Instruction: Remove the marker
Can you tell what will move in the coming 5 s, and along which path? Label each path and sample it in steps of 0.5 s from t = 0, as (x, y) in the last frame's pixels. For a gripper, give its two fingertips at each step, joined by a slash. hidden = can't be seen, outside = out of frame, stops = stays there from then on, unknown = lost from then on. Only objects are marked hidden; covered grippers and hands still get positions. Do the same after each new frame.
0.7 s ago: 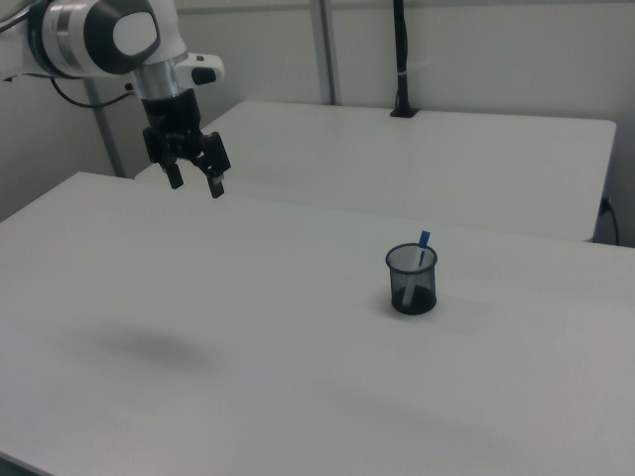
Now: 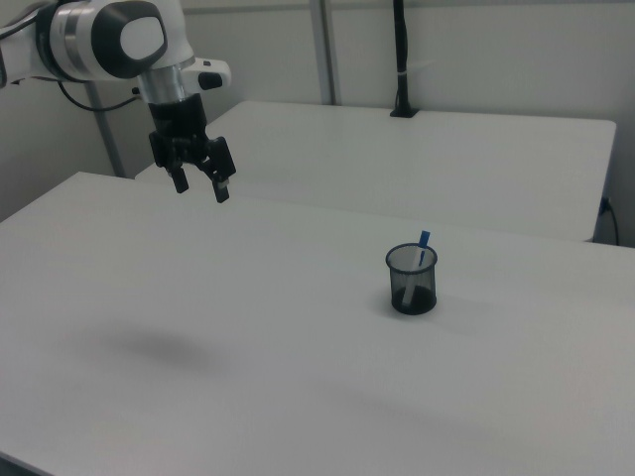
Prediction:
white marker with blue cap: (416, 269) (416, 269) (416, 269) (416, 269) (416, 269) (416, 269) (416, 269) (418, 255) (412, 238) (395, 228) (361, 252)
gripper: (223, 199)/(186, 191) (265, 193)/(229, 182) (361, 210)/(327, 194) (400, 217)/(367, 201) (425, 236)/(398, 224) (435, 241)/(410, 230) (433, 239)/(422, 234) (433, 234)/(426, 231) (438, 185)/(430, 183) (401, 193)/(393, 193) (351, 221)/(344, 220)

